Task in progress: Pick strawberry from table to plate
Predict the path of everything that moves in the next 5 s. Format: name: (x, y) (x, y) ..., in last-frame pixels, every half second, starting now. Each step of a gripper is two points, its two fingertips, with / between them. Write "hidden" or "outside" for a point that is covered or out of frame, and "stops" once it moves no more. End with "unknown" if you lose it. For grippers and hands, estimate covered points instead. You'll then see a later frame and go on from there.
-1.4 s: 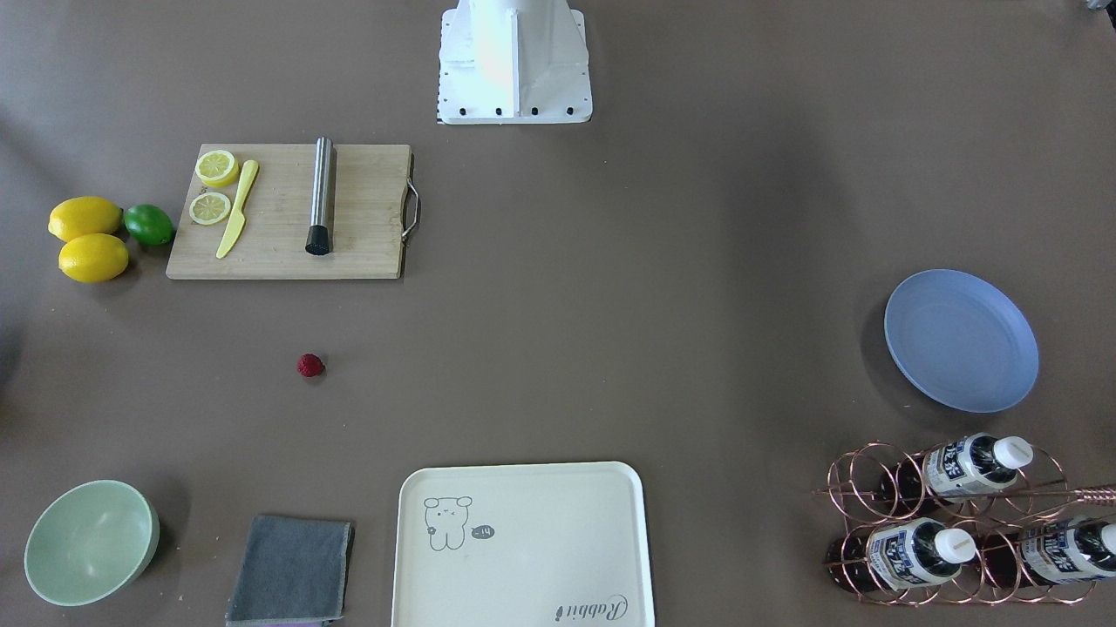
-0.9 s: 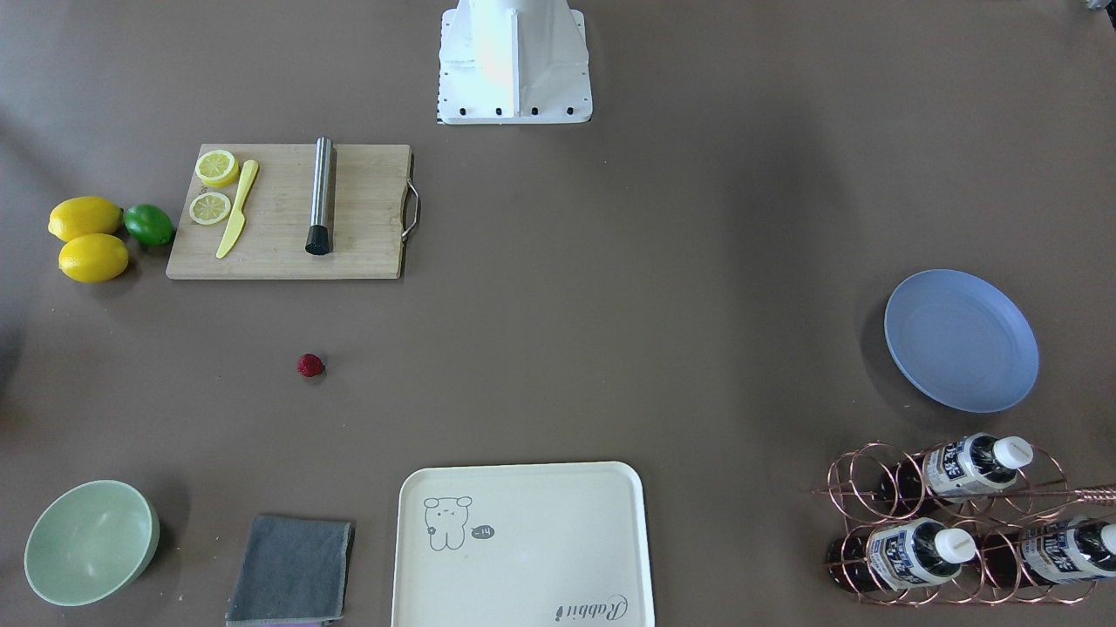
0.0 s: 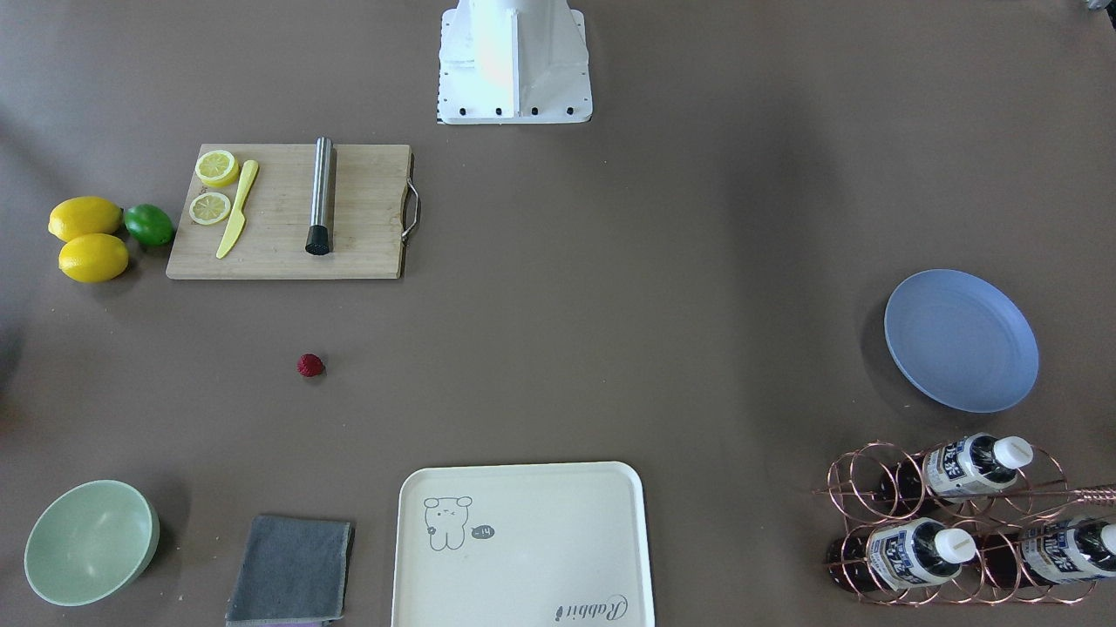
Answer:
robot's left gripper: outside outside outside outside outside outside outside outside/(1070, 288) (1066, 348)/(1009, 342) (1051, 348)/(1000, 344) (1045, 345)/(1000, 342)

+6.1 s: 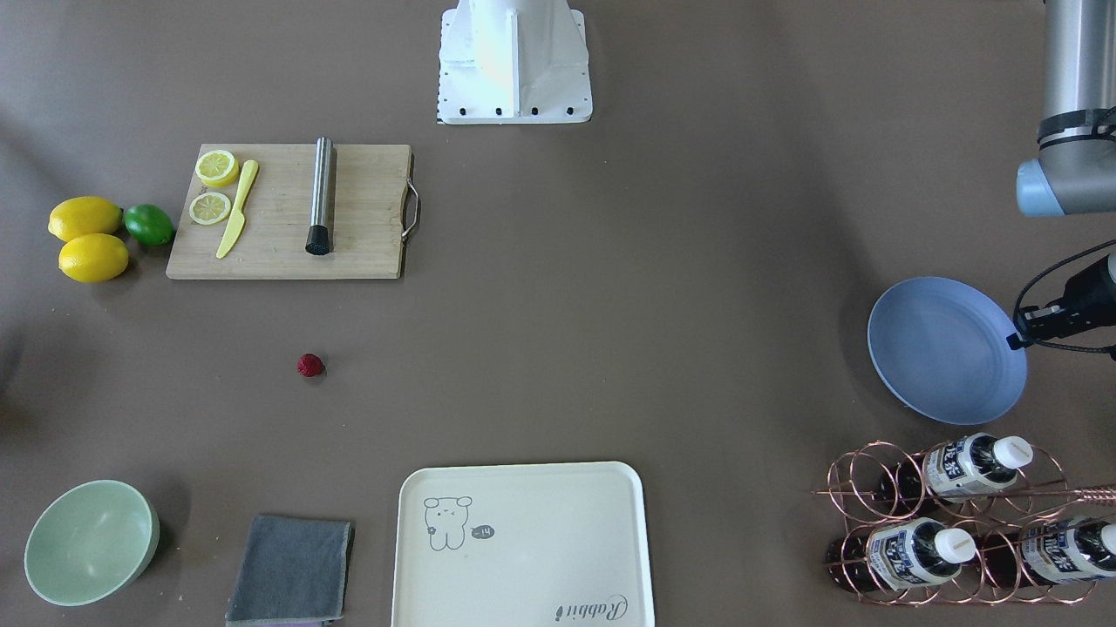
blue plate: (947, 350) (838, 332) (730, 314) (630, 296) (582, 284) (535, 272) (513, 268) stops
red strawberry: (310, 366) (310, 366) (310, 366) (310, 366) (310, 366) (310, 366) (338, 355) (386, 336) (434, 317) (474, 298) (509, 279)
robot's left gripper: (1010, 344)/(1007, 344) (944, 323)/(942, 324) (813, 285)/(811, 285) (679, 276)/(677, 276) (606, 257)/(604, 257) (590, 251)/(588, 252) (588, 248)/(576, 248) (631, 261)/(592, 262) (749, 295)/(702, 297) (845, 314)/(795, 314) (855, 315)/(803, 315)
robot's right gripper: outside (5, 260)/outside (162, 281)/(95, 287) (263, 323)/(196, 325) (305, 360)/(240, 362) (335, 362)/(275, 364) (324, 365)/(297, 367) (349, 365)/(326, 367) (447, 321)/(425, 322) (512, 286)/(491, 288) (522, 281)/(502, 282)

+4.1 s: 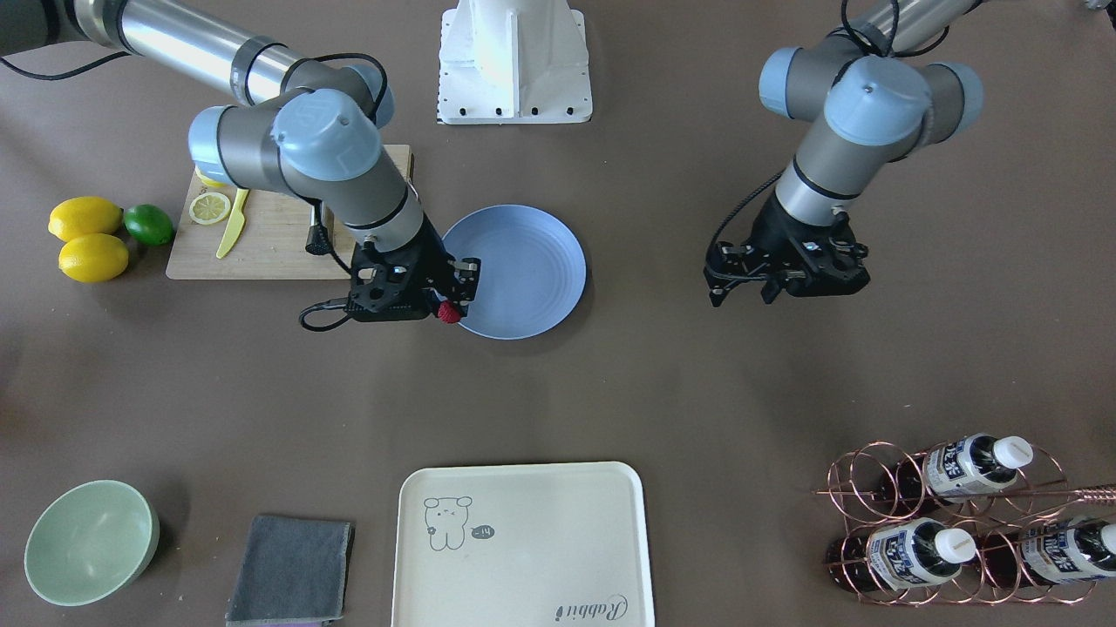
red strawberry: (448, 312) (484, 292) (509, 279) stops
robot's left gripper: (786, 303)/(738, 304) (852, 315)/(801, 315) (855, 315)/(803, 315) (857, 314)/(804, 314) (897, 298)/(842, 298) (1040, 276)/(972, 270) outside/(1105, 232) outside stops
robot's right gripper: (475, 308)/(453, 309) (518, 283)/(498, 284) (522, 281)/(501, 282) (528, 282)/(476, 284) (432, 285)/(366, 285) (181, 298)/(106, 307) outside outside outside outside outside

